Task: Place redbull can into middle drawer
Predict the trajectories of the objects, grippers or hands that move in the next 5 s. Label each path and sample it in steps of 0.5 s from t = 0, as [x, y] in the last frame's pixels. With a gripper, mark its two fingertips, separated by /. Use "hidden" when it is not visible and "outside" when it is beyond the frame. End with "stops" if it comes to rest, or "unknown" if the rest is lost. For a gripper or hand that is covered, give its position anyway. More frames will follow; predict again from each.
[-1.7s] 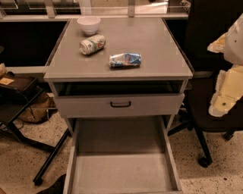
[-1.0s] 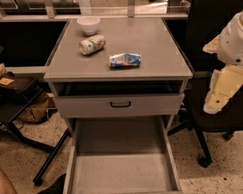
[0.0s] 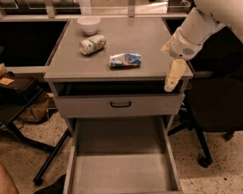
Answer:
blue and silver Red Bull can: [125, 60] [125, 60] [125, 60] [125, 60] [125, 60] [125, 60] [124, 59] [125, 58] [129, 65] [132, 73] [132, 81]
robot gripper: [168, 89]/[162, 50] [157, 83]/[150, 45] [150, 79]/[142, 42] [143, 77]/[136, 43] [138, 73]/[131, 46] [132, 70]/[126, 49] [129, 67]/[125, 51] [130, 66]/[127, 51] [135, 74]/[132, 58] [138, 83]/[135, 67] [138, 91]/[135, 74]

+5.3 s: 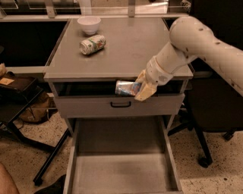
blue and silver Red Bull can: [132, 89] [130, 106] [124, 128] [125, 132] [128, 142] [129, 148] [131, 153] [128, 155] [127, 157] stops
robot gripper: [138, 99]/[135, 82] [135, 118]/[134, 101] [129, 139]/[128, 123] [130, 142]/[129, 126] [133, 153]/[133, 137] [133, 158]/[134, 143] [134, 163]/[136, 149] [131, 164]/[133, 151] [130, 166]/[132, 153] stops

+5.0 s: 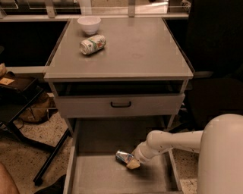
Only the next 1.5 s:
robot gripper: [129, 167]/[131, 154] [129, 167]/[131, 154] [129, 172]/[134, 151] [130, 177]/[136, 148]

